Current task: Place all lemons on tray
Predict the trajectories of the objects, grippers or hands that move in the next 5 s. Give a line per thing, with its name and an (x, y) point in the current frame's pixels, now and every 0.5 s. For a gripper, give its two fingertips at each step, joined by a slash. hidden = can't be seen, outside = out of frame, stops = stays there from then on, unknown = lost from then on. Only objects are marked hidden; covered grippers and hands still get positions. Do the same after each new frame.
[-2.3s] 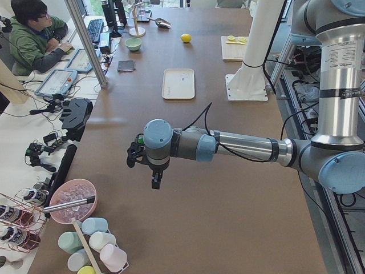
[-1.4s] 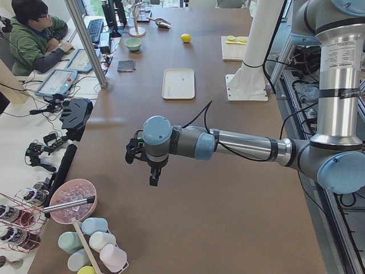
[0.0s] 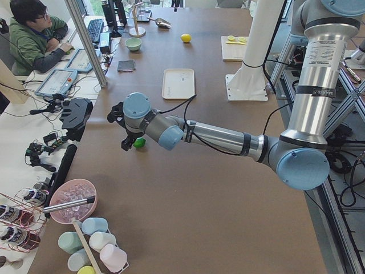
green lime: (139, 143) (139, 143) (139, 143) (139, 143) (139, 143) (139, 140) (141, 129) (148, 110) (160, 97) (170, 87) (176, 84)
robot's left gripper: (129, 148)/(142, 132) (128, 143)/(141, 132) (132, 147)/(143, 135) (134, 145)/(144, 134) (135, 148)/(144, 137) (136, 147)/(143, 138) (136, 138)/(142, 131) (146, 115)/(150, 106) (160, 99)/(162, 91) (170, 91)/(172, 83) (172, 89)/(175, 78)
robot's right gripper: (176, 13)/(173, 9) (170, 26)/(169, 21) (169, 28)/(168, 23) (170, 28)/(169, 23) (170, 28)/(168, 23) (170, 28)/(168, 23) (170, 28)/(168, 23) (170, 28)/(169, 23) stops

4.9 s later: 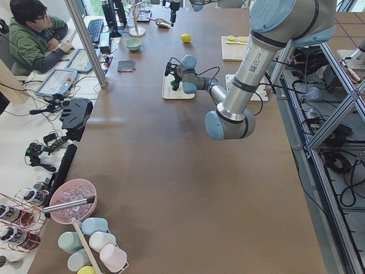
yellow lemon: (186, 38) (186, 38) (186, 38) (186, 38) (185, 39) (182, 40) (178, 42) (176, 49) (176, 60) (175, 71) (175, 74)
robot's left gripper: (173, 89)/(176, 78) (165, 92)/(169, 81) (158, 95)/(163, 83) (157, 96)/(163, 84) (157, 96)/(163, 84) (158, 97)/(163, 85) stops
robot's right gripper: (172, 28)/(172, 23) (175, 28)/(175, 23) (182, 30)/(183, 25) (182, 36)/(184, 32) (185, 41)/(186, 36) (184, 41)/(185, 37) (178, 43)/(179, 40) (175, 54)/(175, 50) (175, 70)/(176, 65) (173, 71)/(175, 65) (168, 57)/(170, 50)

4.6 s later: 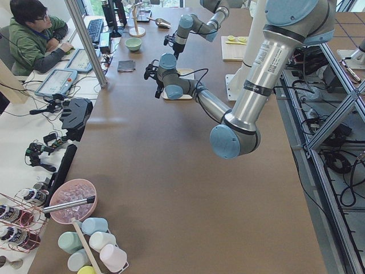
robot's left gripper: (158, 97)/(163, 85) (153, 100)/(159, 89) (136, 115)/(147, 104) (124, 140)/(138, 126) (129, 170)/(141, 153) (148, 200)/(156, 180) (152, 203)/(158, 182) (169, 201)/(174, 179) (174, 201)/(178, 179) stops
robot's right gripper: (171, 69)/(174, 62) (167, 52)/(168, 45) (168, 28)/(165, 22) (180, 9)/(177, 3) (189, 2)/outside (190, 4)/outside (190, 4)/outside (192, 5)/(190, 1) stops

